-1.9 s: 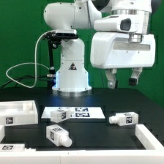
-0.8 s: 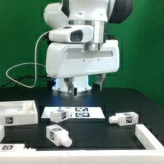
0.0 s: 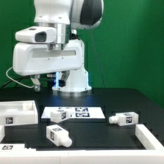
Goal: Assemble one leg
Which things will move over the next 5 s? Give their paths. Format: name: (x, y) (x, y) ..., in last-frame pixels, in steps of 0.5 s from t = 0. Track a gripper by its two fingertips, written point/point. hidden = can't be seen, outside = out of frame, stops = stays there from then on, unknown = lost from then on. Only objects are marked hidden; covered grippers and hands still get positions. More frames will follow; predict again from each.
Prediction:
white square tabletop: (12, 113) (12, 113) (12, 113) (12, 113) (12, 113) (12, 113) (12, 113) (12, 113) (17, 113) (32, 112) (50, 111)
gripper: (44, 91)/(63, 87) (44, 92)/(63, 88) (16, 89)/(37, 85) (11, 95)/(29, 90) (7, 101)/(23, 94) outside/(8, 109) (1, 119)/(11, 113) (4, 124)/(13, 118) (8, 122)/(9, 121) (7, 108)/(8, 107) (36, 103)/(38, 103)

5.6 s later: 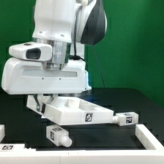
white square tabletop: (70, 110) (106, 119) (111, 129) (111, 131) (112, 135) (113, 139) stops
gripper: (42, 110)/(44, 110) (68, 115)/(70, 115) (71, 123)/(73, 123) (72, 126)/(74, 126) (74, 128)/(76, 128) (77, 138)/(79, 138) (77, 142)/(79, 142) (75, 118)/(99, 119) (72, 112)/(98, 113) (51, 106)/(74, 105) (47, 106)/(69, 105)

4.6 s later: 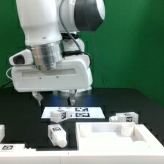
white table leg: (61, 115) (61, 115) (61, 115) (61, 115) (61, 115) (61, 115) (62, 114) (65, 110) (76, 101) (88, 93) (101, 91)
gripper: (45, 105)/(69, 104) (47, 105)/(67, 105) (44, 102)/(61, 104) (51, 104)/(66, 107) (50, 107)/(63, 111) (51, 109)/(64, 113) (54, 111)/(64, 115) (58, 107)/(64, 109) (61, 101)/(68, 102) (84, 89)/(93, 88) (94, 90)/(104, 89)

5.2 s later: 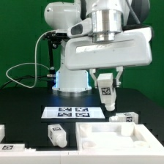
white table leg: (107, 91) (120, 96) (133, 102) (142, 109) (144, 118) (143, 127) (143, 129) stops
gripper: (101, 88)/(113, 87) (117, 90)/(130, 89) (129, 98)/(142, 98) (131, 101)/(144, 101) (138, 112)/(150, 112) (135, 121)/(147, 121) (135, 126)/(148, 125) (127, 126)/(154, 126) (121, 112)/(151, 112) (129, 119)/(160, 120) (138, 120)/(153, 121)

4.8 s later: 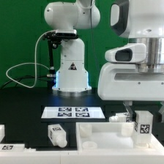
gripper: (132, 120)/(159, 121) (137, 120)/(152, 121) (132, 120)/(140, 123) (137, 118)/(142, 122) (129, 119)/(154, 124) (132, 121)/(163, 122) (138, 121)/(152, 123) (142, 122)/(151, 125) (145, 123)/(151, 126) (128, 123)/(155, 126) (128, 125)/(159, 125)

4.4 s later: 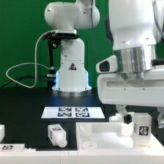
gripper: (130, 123)/(156, 126) (126, 125)/(156, 125) (136, 125)/(150, 125) (138, 125)/(149, 127) (143, 125)/(148, 129) (136, 124)/(160, 129) (131, 125)/(162, 128) (135, 127)/(156, 127) (138, 126)/(150, 128) (142, 127)/(147, 130) (134, 125)/(153, 131)

